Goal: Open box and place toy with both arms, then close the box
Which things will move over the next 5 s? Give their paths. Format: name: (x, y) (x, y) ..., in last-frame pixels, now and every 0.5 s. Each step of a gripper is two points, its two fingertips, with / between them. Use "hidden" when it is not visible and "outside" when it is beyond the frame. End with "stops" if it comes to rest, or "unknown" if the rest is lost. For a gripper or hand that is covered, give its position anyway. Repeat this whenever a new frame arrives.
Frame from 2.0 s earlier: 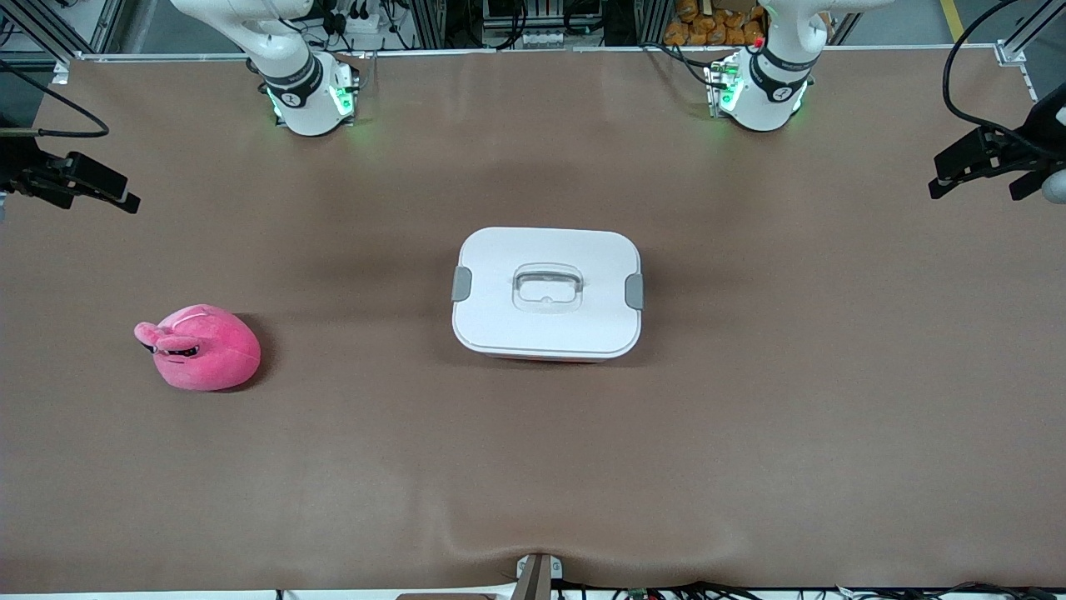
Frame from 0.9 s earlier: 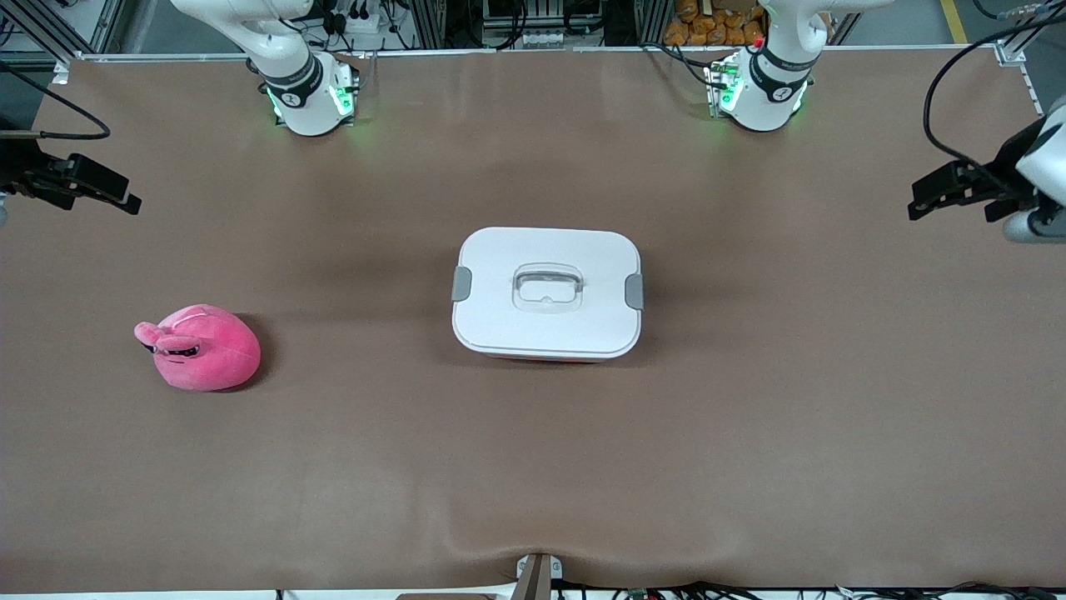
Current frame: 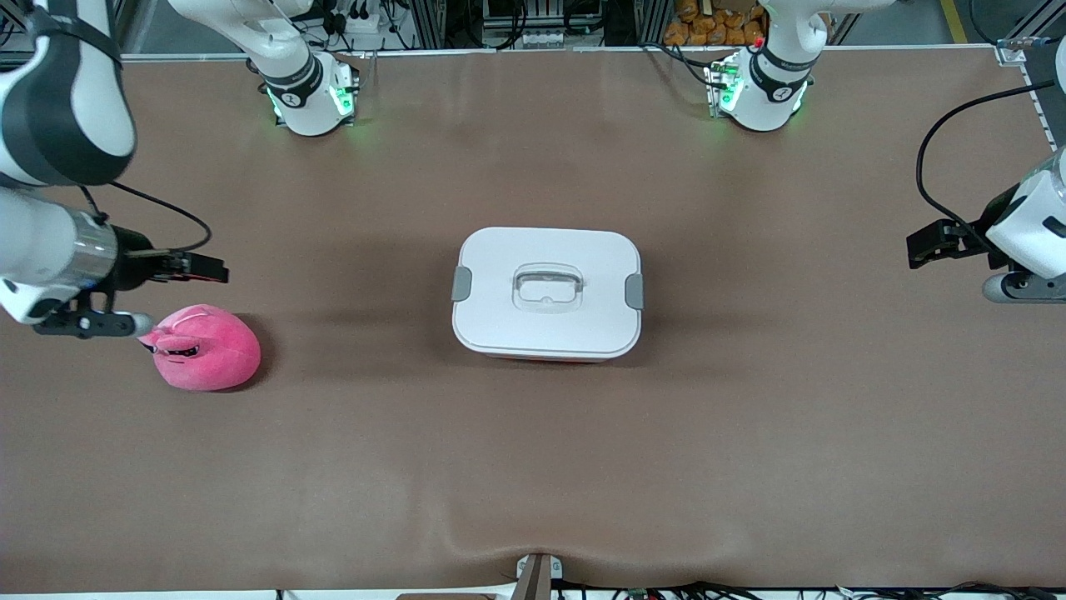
pink plush toy: (202, 348) (202, 348) (202, 348) (202, 348) (202, 348) (202, 348) (202, 348) (202, 348) (204, 350) (204, 371) (204, 386)
robot's left gripper: (914, 263)/(988, 263) (890, 280)/(958, 274) (837, 294)/(887, 266) (764, 307)/(804, 268) (710, 316)/(741, 270) (647, 317)/(664, 265) (593, 305)/(601, 253) (568, 304)/(566, 255) (553, 305)/(552, 258) (542, 301)/(543, 255) (542, 302)/(541, 257)
robot's right gripper: (168, 274)/(224, 275) (189, 296)/(243, 297) (206, 303)/(256, 290) (207, 308)/(256, 281) (191, 333)/(230, 295) (167, 363)/(196, 317) (167, 364)/(188, 317) (167, 364)/(184, 321) (180, 351)/(182, 342) (170, 363)/(172, 358) (154, 388)/(157, 381)

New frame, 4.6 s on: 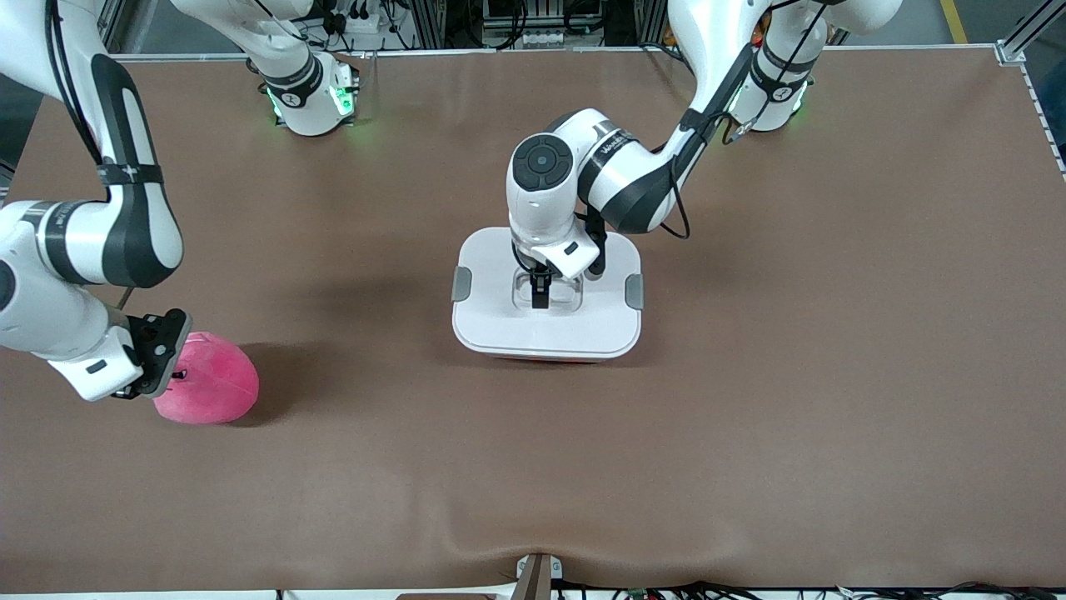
pink plush toy: (203, 378) (204, 389) (205, 399) stops
robot's left gripper: (540, 300)/(540, 255) (544, 303)/(543, 258) (546, 300)/(545, 262) (550, 295)/(549, 264) (550, 294)/(549, 268) (547, 290)/(547, 274) stops
robot's right gripper: (167, 371)/(169, 365) (155, 390)/(159, 383) stops

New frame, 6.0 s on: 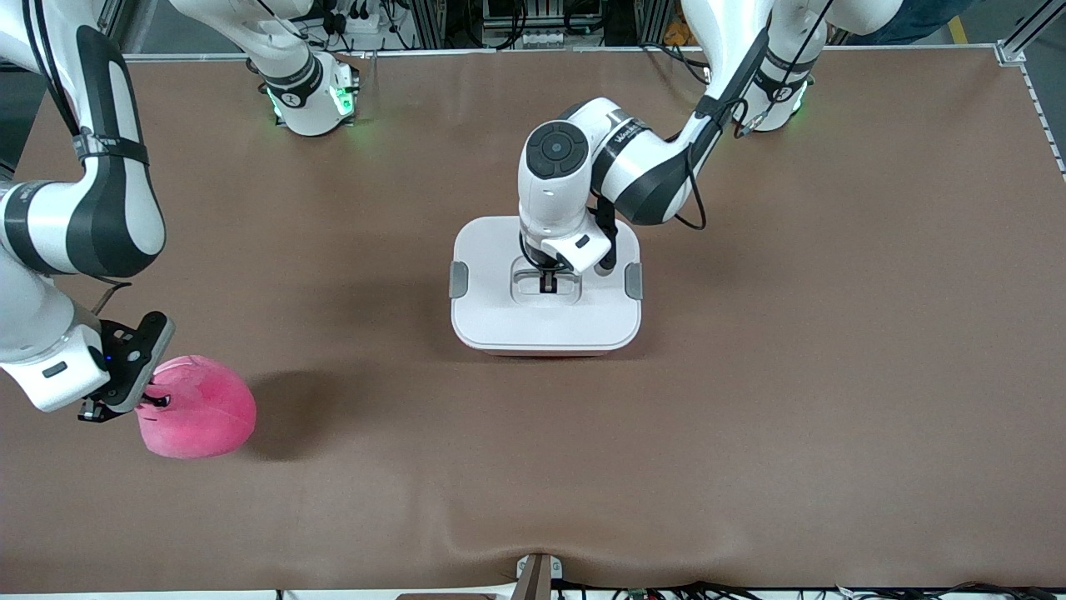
pink plush toy: (195, 407) (207, 411) (224, 411) (266, 387) (308, 363) (357, 340) (409, 316) (461, 292) (481, 289) (495, 290) (504, 293)
white box lid with handle: (546, 283) (560, 286) (586, 291) (672, 306) (758, 320) (795, 324) (819, 325) (842, 326) stops
robot's left gripper: (546, 279)/(546, 276) (549, 277)/(549, 273) (578, 286)/(578, 282) (657, 302)/(657, 298) (765, 315)/(765, 310) (827, 326)/(826, 322) (863, 325)/(863, 321) (855, 320)/(855, 316) stops
robot's right gripper: (149, 400)/(152, 393) (154, 406)/(158, 400) (178, 404)/(182, 397) (220, 375)/(225, 369) (274, 346)/(280, 341) (342, 321)/(348, 317) (408, 288)/(415, 286) (445, 267)/(452, 266) (469, 265)/(476, 264) (483, 262)/(490, 261) (492, 263)/(498, 262)

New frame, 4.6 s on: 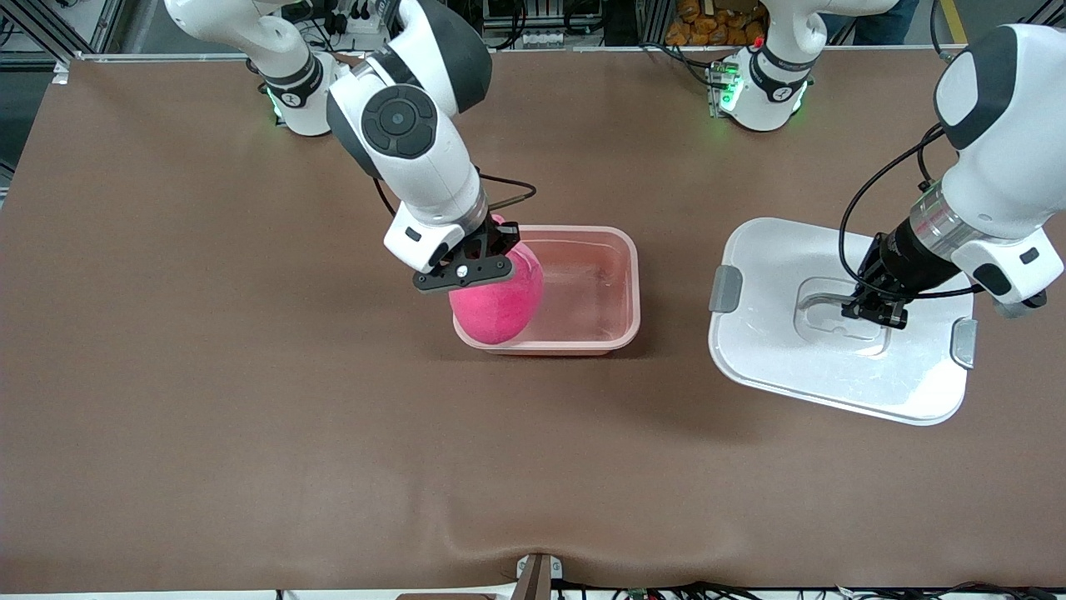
pink plush toy: (496, 290) (506, 293) (516, 295) (529, 298) (540, 299) (534, 295) (523, 292) stops
white box lid with handle: (841, 322) (841, 321) (840, 319) (839, 318) (838, 318) (838, 318) (837, 316) (837, 315) (812, 310) (765, 303) (706, 302)
robot's left gripper: (849, 315)/(849, 311) (849, 315)/(849, 310) (848, 313)/(848, 308) (847, 312)/(847, 308) (847, 312)/(846, 308) (847, 312)/(847, 308) (846, 311)/(846, 307) (846, 310)/(846, 306) (831, 307)/(831, 303) (775, 298)/(775, 293) (713, 298)/(713, 294)
robot's right gripper: (483, 262)/(490, 261) (493, 263)/(500, 262) (495, 271)/(501, 270) (534, 268)/(540, 267) (568, 285)/(573, 283) (568, 285)/(573, 283) (554, 294)/(588, 281) (550, 305)/(598, 290) (470, 332)/(526, 324) (358, 345)/(417, 335) (264, 354)/(323, 339)

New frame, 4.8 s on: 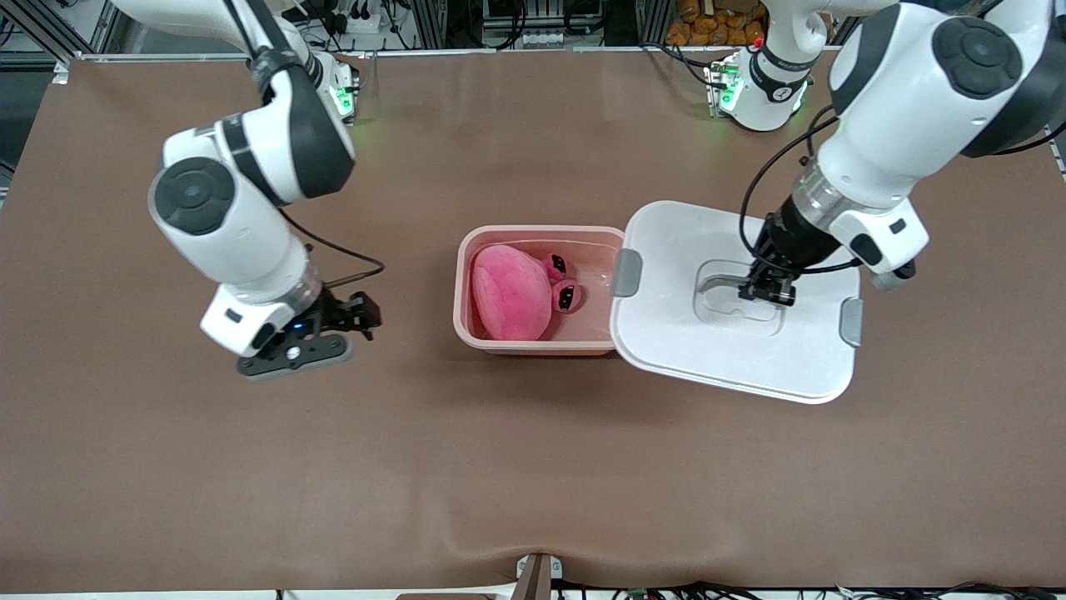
white box lid with handle: (736, 302) (669, 303) (627, 302) (592, 297) (571, 296) (559, 293) (550, 289) stops
robot's left gripper: (746, 297)/(746, 293) (674, 297)/(674, 293) (630, 297)/(630, 293) (588, 291)/(588, 287) (567, 287)/(566, 284) (560, 286)/(560, 283) (550, 283)/(550, 280) stops
robot's right gripper: (309, 349)/(369, 335) (192, 352)/(250, 336) (118, 287)/(181, 272) (45, 217)/(116, 211) (48, 196)/(118, 195) (51, 197)/(119, 195) (52, 198)/(119, 197) (50, 199)/(117, 198) (40, 199)/(107, 200) stops

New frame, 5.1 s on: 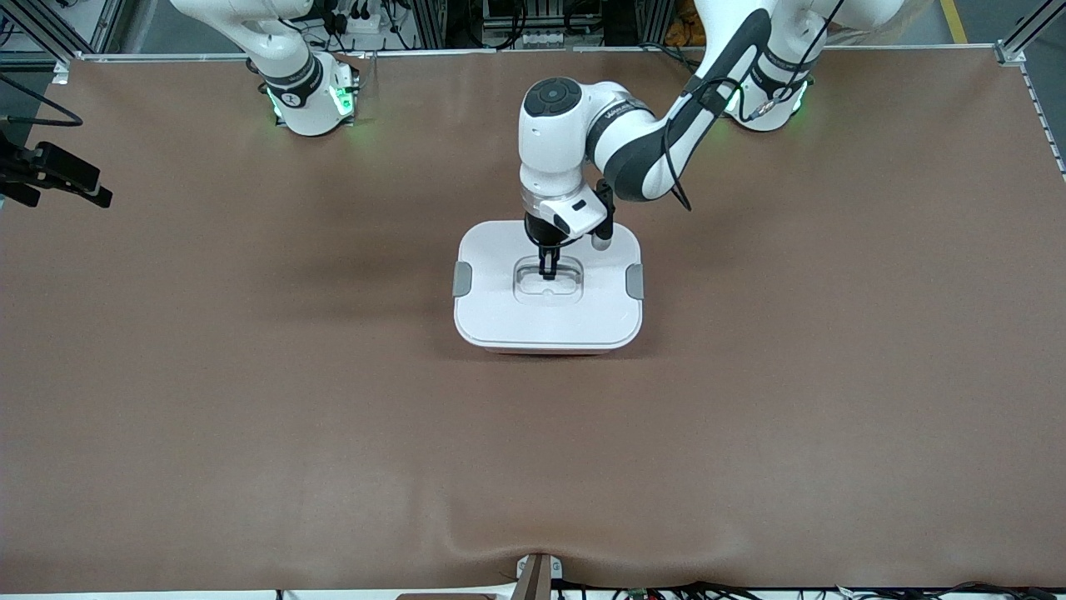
robot's left gripper: (548, 278)/(548, 275) (548, 279)/(548, 274) (544, 287)/(547, 256) (548, 292)/(550, 252) (566, 295)/(573, 253) (619, 305)/(629, 257) (708, 297)/(722, 244) (772, 308)/(793, 255) (799, 316)/(826, 266) (800, 310)/(831, 262) (827, 297)/(871, 258)

